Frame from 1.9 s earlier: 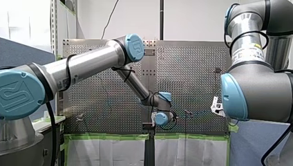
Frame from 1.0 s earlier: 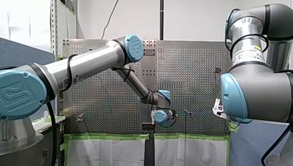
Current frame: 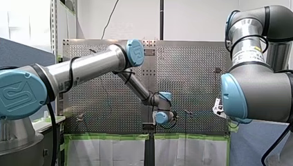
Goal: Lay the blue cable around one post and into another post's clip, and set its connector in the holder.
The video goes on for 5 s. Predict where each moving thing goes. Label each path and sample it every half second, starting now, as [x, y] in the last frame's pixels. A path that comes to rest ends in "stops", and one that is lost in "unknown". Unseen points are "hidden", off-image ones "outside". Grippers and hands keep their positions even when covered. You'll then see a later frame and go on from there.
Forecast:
robot's left gripper: [175, 116] [174, 115] [174, 113] [172, 113] [170, 111] [168, 111] [167, 111] [166, 111] [165, 114] [165, 114] [169, 116]
robot's right gripper: [221, 112] [221, 112] [219, 115] [219, 112] [219, 109] [218, 104] [218, 102] [218, 108] [216, 110] [217, 111] [214, 113]

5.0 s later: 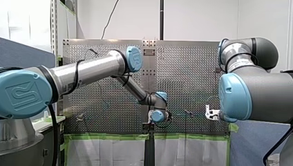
blue cable with connector: [132, 104] [132, 104] [132, 104] [132, 104] [132, 105] [132, 105] [132, 105] [132, 105] [132, 104] [131, 103] [129, 98]
robot's left gripper: [169, 116] [176, 114] [181, 117] [187, 117] [191, 113] [187, 115] [182, 114] [181, 114] [184, 110] [181, 100] [174, 95]
robot's right gripper: [214, 113] [212, 112] [211, 113] [210, 113] [209, 112] [208, 112] [208, 112] [208, 112] [208, 112] [207, 107] [203, 98]

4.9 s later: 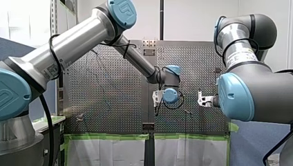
blue cable with connector: [130, 99] [127, 93] [124, 88] [122, 84] [121, 81] [121, 81] [121, 81] [121, 81] [123, 81] stops
robot's left gripper: [175, 96] [166, 89] [157, 82] [145, 73] [132, 68] [128, 65] [127, 66] [123, 73] [118, 83] [113, 92] [106, 102]
robot's right gripper: [204, 100] [202, 92] [200, 86] [201, 85] [201, 85] [200, 85] [199, 85] [199, 85] [200, 80] [201, 78] [202, 78]

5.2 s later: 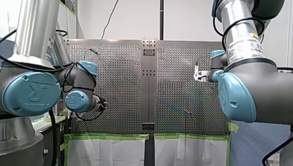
blue cable with connector: [125, 82] [129, 102] [133, 122] [136, 141] [139, 149] stops
robot's right gripper: [203, 76] [206, 75] [207, 71] [211, 70] [214, 70] [216, 69] [218, 69] stops

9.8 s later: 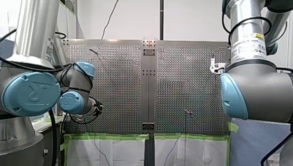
robot's left gripper: [99, 109] [99, 109] [99, 109] [99, 109] [100, 109] [110, 101] [111, 97] [112, 94] [111, 90] [112, 91] [119, 89]
robot's right gripper: [218, 70] [220, 70] [222, 70] [227, 72] [230, 67] [220, 70] [208, 78] [201, 88] [196, 96] [200, 98] [197, 104]

